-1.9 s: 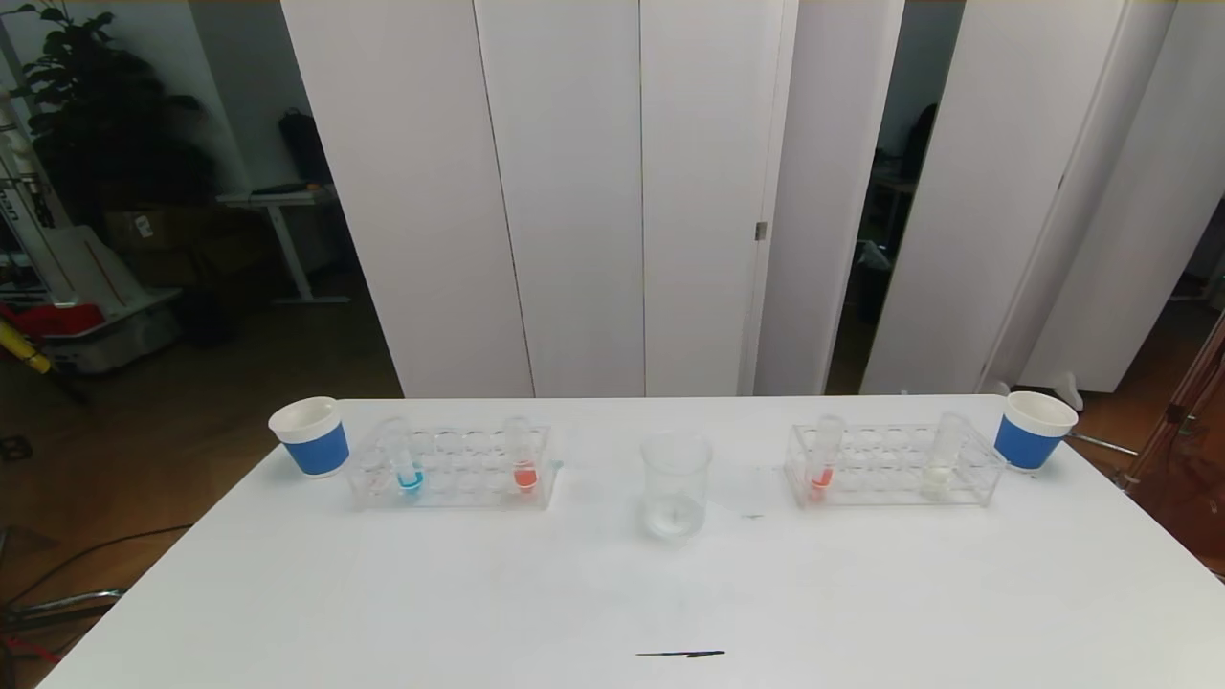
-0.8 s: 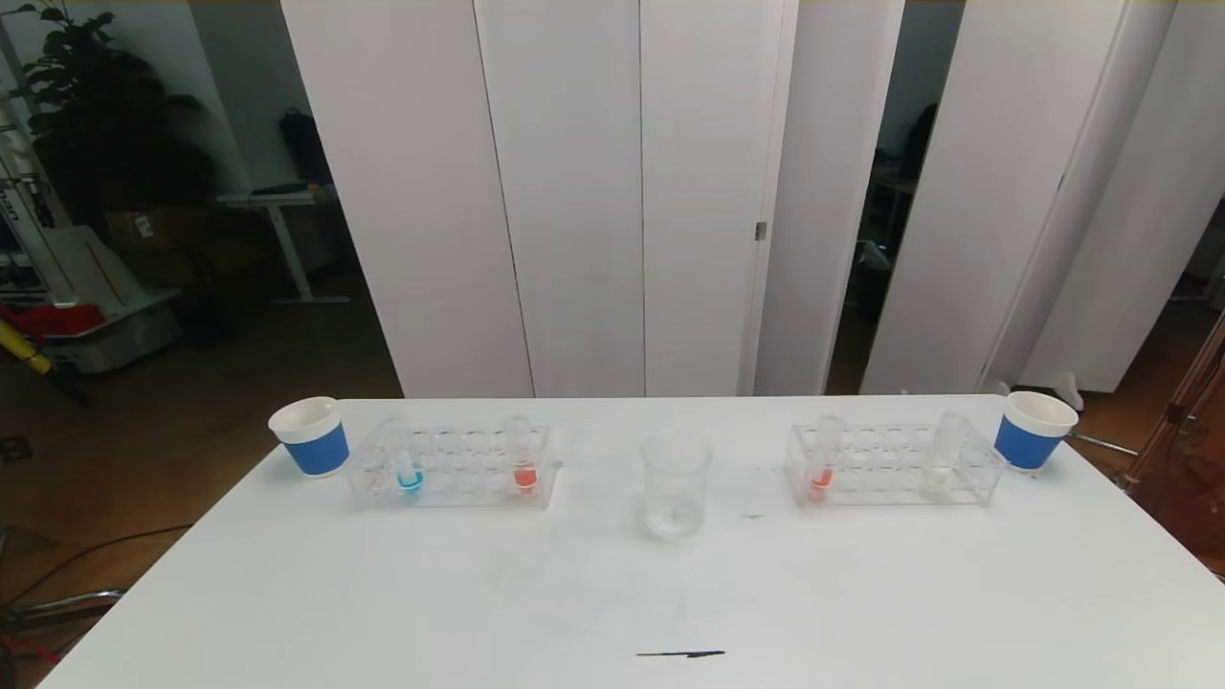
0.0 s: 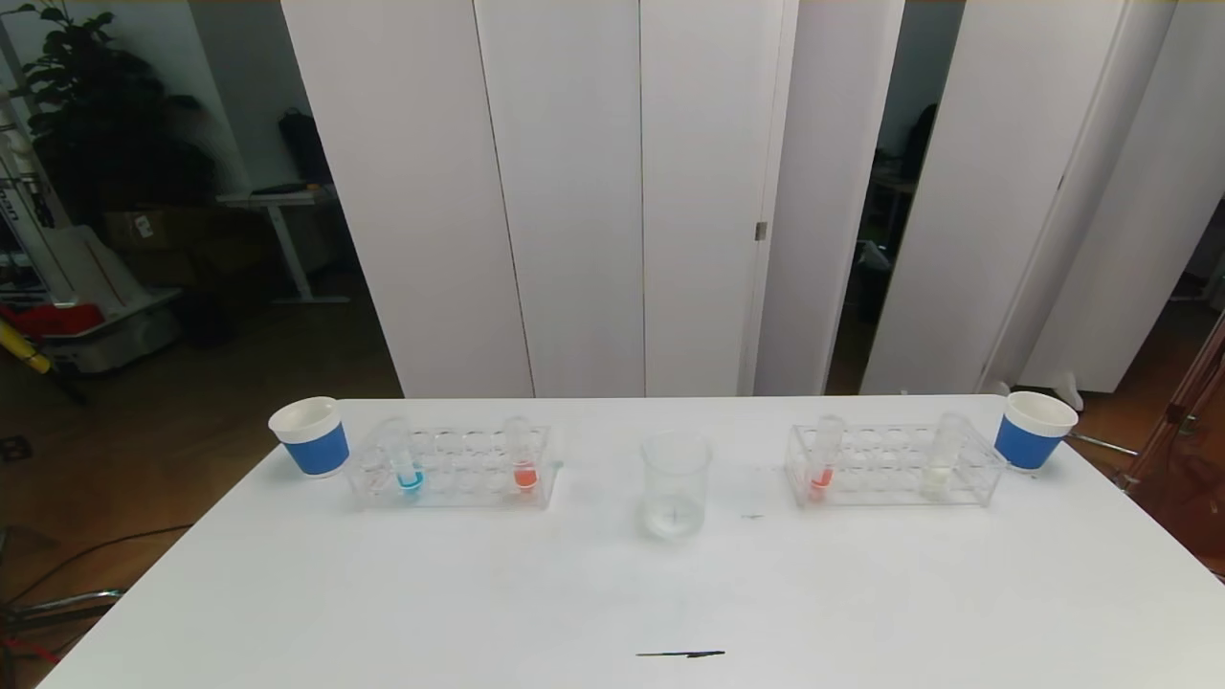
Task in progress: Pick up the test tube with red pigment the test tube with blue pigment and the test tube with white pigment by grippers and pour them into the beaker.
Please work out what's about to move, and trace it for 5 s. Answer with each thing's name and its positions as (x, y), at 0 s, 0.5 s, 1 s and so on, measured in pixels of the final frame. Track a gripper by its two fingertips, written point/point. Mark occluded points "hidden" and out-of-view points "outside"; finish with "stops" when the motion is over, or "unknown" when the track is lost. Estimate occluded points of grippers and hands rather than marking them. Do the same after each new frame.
test tube with red liquid: (825, 459) (825, 459) (825, 459) (825, 459) (825, 459) (825, 459) (825, 459) (823, 457) (824, 452) (824, 427) (817, 362)
robot's right gripper: outside (1124, 346)/outside (948, 410)/(1045, 405) (886, 476)/(977, 469) (832, 458)/(914, 450) (798, 448)/(873, 438) (781, 445)/(854, 434) (807, 439)/(833, 435) (811, 436)/(833, 434) (815, 410)/(838, 408) (817, 340)/(841, 339)

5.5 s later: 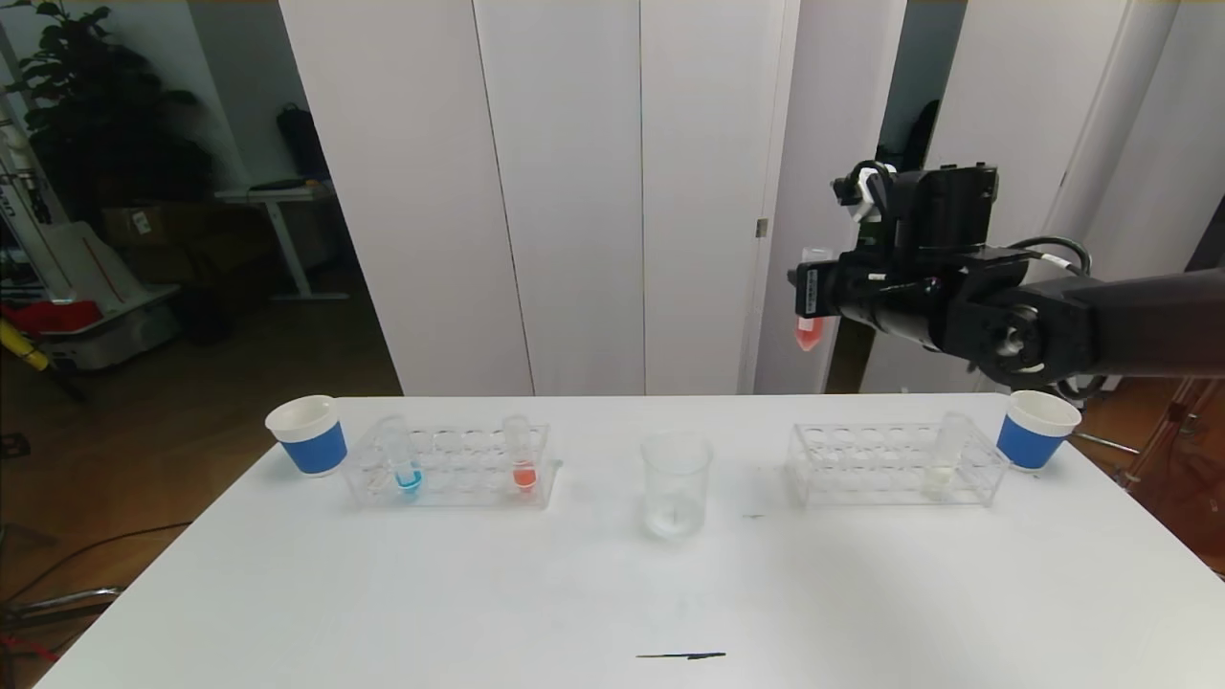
test tube with red liquid: (812, 300) (779, 316) (745, 297) (738, 317) (732, 337) (731, 342) (723, 345) (714, 350) (707, 351) stops
robot's right gripper: (796, 282)/(819, 280) (759, 306)/(780, 301) (715, 288)/(734, 274) (698, 302)/(716, 282) (697, 340)/(712, 316) (709, 356)/(719, 331) (699, 351)/(707, 325) (694, 360)/(700, 336) stops

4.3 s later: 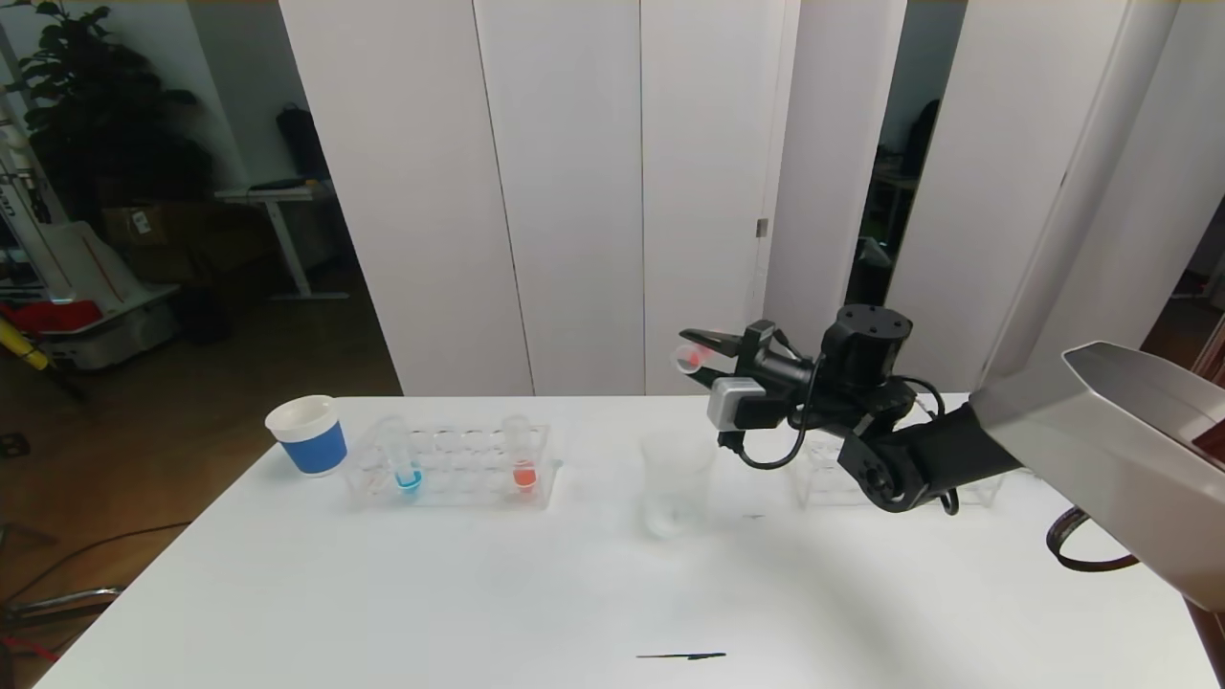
test tube with red liquid: (702, 350) (703, 348) (704, 346) (704, 343) (703, 334) (703, 325) (713, 316) (727, 306) (756, 294) (783, 315) (822, 310)
robot's right gripper: (683, 361)/(688, 337) (687, 357)/(692, 333) (688, 357)/(692, 334) (687, 356)/(691, 334) (684, 352)/(687, 330) (684, 343)/(687, 322) (682, 333)/(684, 313) (689, 322)/(694, 300) (743, 272)/(760, 252) (762, 294)/(786, 288) (796, 301)/(820, 299)

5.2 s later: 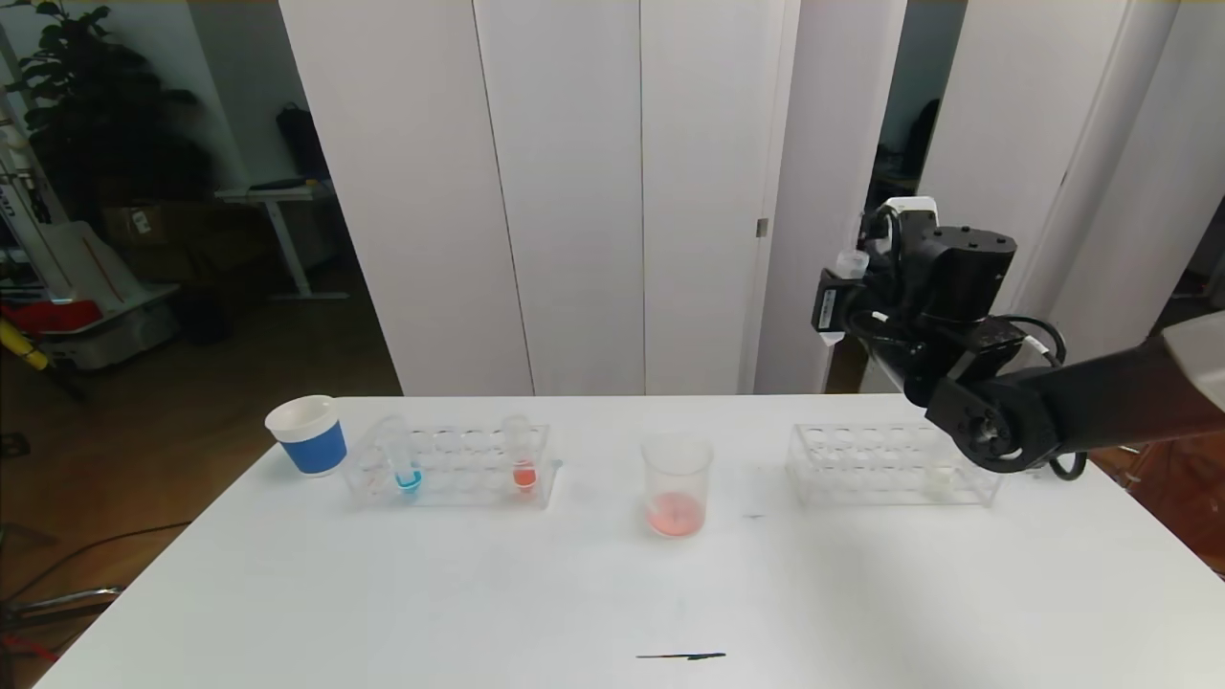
test tube with red liquid: (842, 299) (957, 289) (1072, 279) (1099, 320) (1074, 373) (1062, 391) (1050, 407) (1036, 416) stops
robot's right gripper: (827, 282)/(852, 281) (1011, 218)/(1043, 219) (1110, 242)/(1143, 246) (1092, 310)/(1121, 317) (1069, 355)/(1096, 363) (1057, 378)/(1083, 385) (1049, 384)/(1084, 394) (1022, 379)/(1107, 402) (1033, 354)/(1123, 372) (1099, 255)/(1210, 268) outside

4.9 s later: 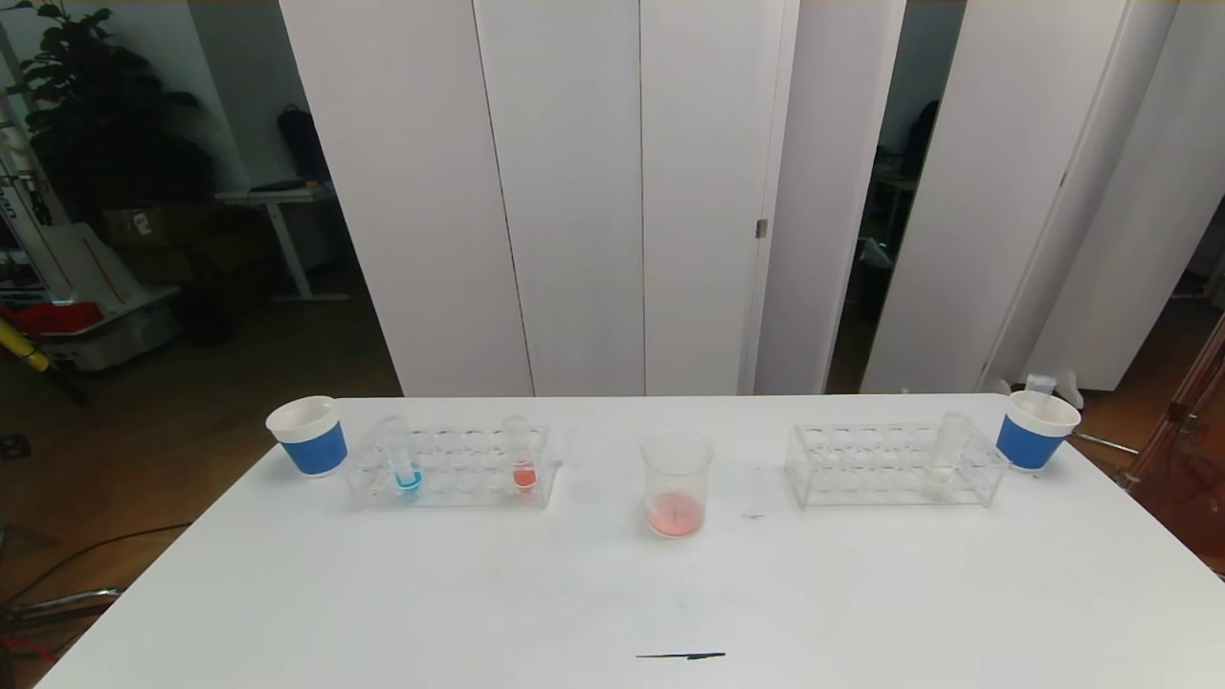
robot's left gripper: outside outside outside outside outside outside outside outside outside/(37, 461) (92, 393)/(240, 384) (219, 483)/(335, 474)

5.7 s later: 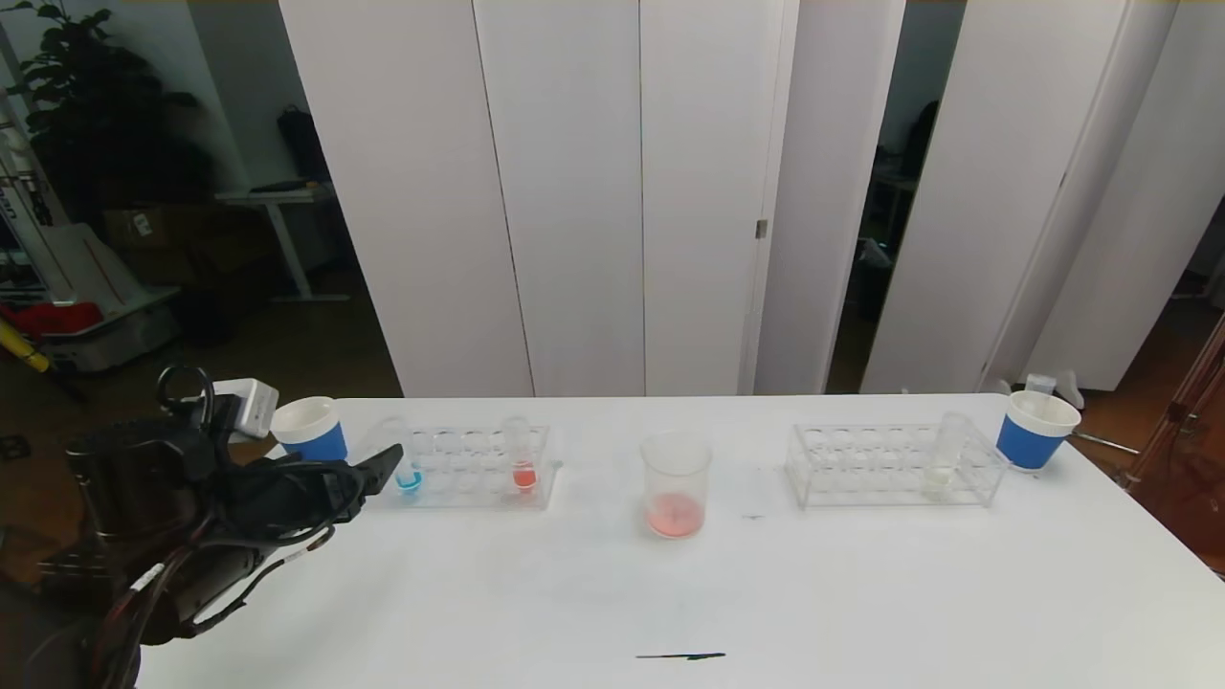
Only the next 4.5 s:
test tube with blue liquid: (402, 459) (402, 459) (402, 459) (402, 459) (401, 459) (400, 459) (399, 457) (394, 448) (378, 415) (356, 379)
robot's left gripper: (300, 459)/(394, 449) (328, 443)/(415, 433) (342, 445)/(425, 433) (349, 445)/(430, 433) (355, 442)/(423, 432) (383, 441)/(407, 438) (383, 440)/(407, 436) (381, 429)/(405, 427) (368, 393)/(394, 392) (348, 355)/(377, 356)

